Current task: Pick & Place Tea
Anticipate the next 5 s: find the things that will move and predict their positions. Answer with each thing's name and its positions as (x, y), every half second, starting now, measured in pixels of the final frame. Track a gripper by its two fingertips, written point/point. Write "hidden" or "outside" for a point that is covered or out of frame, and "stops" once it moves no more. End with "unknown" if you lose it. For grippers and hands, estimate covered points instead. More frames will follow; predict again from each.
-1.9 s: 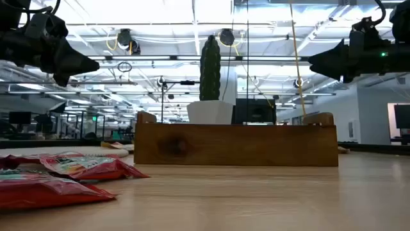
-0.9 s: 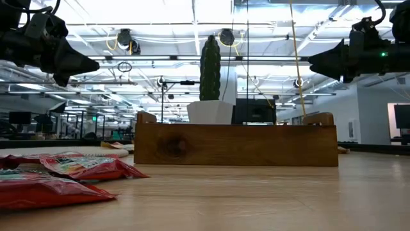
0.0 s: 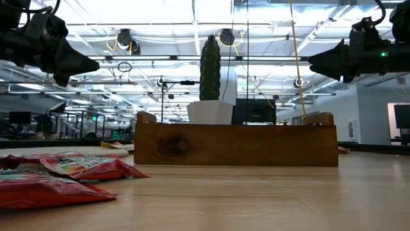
robot's right gripper: (311, 75)/(314, 82) (311, 75)/(314, 82) (311, 75)/(313, 82) (311, 75)/(313, 82) (311, 75)/(314, 82) (312, 70)/(317, 77) (313, 63)/(315, 79) (310, 88)/(314, 103) (308, 97)/(313, 110) (320, 115)/(328, 119) (336, 156)/(343, 151)

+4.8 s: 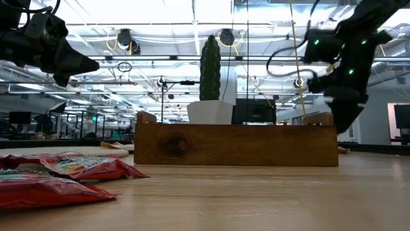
brown tea packet: (334, 149) (334, 149) (334, 149) (332, 148) (316, 130) (291, 99) (276, 86) (277, 100) (277, 111) (275, 117) (273, 122)
robot's right gripper: (333, 146)/(340, 143) (327, 148)/(339, 146) (323, 153)/(345, 156) (337, 173)/(358, 172) (334, 170)/(336, 170) (288, 112)/(289, 113) (252, 73)/(254, 74) (268, 116)/(270, 116) (273, 129)/(280, 127) (275, 134)/(284, 133) (271, 136)/(283, 133)

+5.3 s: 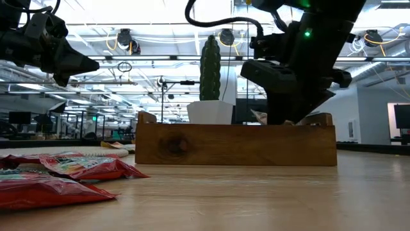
brown tea packet: (272, 126) (272, 129) (272, 132) (272, 132) (272, 132) (275, 131) (280, 130) (281, 127) (278, 124) (275, 122) (270, 121)
robot's right gripper: (266, 136)/(282, 132) (257, 134)/(274, 132) (250, 95)/(261, 93) (258, 115)/(255, 118) (263, 129)/(259, 135) (266, 125)/(262, 131) (267, 123)/(266, 125) (263, 112)/(263, 112) (267, 111)/(267, 111) (263, 114)/(263, 114) (258, 114)/(258, 114)

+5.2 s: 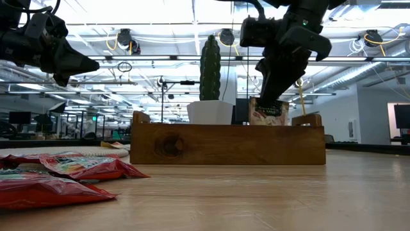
robot's right gripper: (258, 114)/(258, 114) (250, 109)/(249, 108) (248, 87)/(250, 85) (245, 116)/(250, 122) (240, 141)/(245, 149) (240, 139)/(244, 148) (235, 130)/(234, 131) (234, 144)/(230, 140) (239, 160)/(235, 156) (237, 149)/(237, 149) (236, 145)/(233, 142)

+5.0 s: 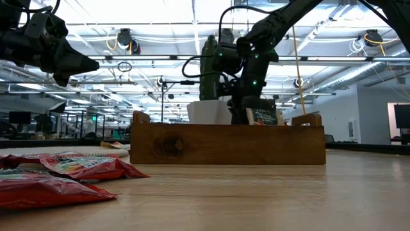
brown tea packet: hidden hidden hidden (243, 94) (254, 52) (255, 58) (252, 88) (254, 106) (256, 120) (259, 119) (260, 119)
robot's right gripper: (236, 145)/(233, 142) (239, 161)/(236, 158) (242, 154)/(242, 154) (243, 99)/(244, 99) (252, 64)/(254, 65) (254, 71)/(256, 72) (245, 106)/(247, 107) (252, 124)/(256, 125) (246, 124)/(260, 127) (245, 72)/(253, 76) (258, 63)/(249, 66)

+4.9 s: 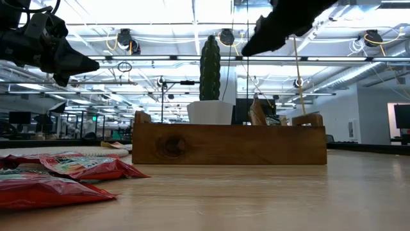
wooden box: (229, 142) (229, 142) (229, 142) (229, 142) (227, 142) (224, 142) (221, 142) stops
brown tea packet: (259, 119) (261, 119) (261, 119) (261, 119) (266, 120) (263, 118) (257, 115) (259, 114) (265, 121) (267, 131) (269, 132)
robot's right gripper: (249, 55)/(243, 62) (263, 93)/(247, 91) (264, 109)/(247, 103) (260, 122)/(243, 116) (252, 118)/(251, 118) (240, 111)/(240, 111) (237, 110)/(237, 110) (249, 106)/(249, 106) (258, 115)/(258, 115) (252, 115)/(251, 113) (261, 91)/(260, 91)

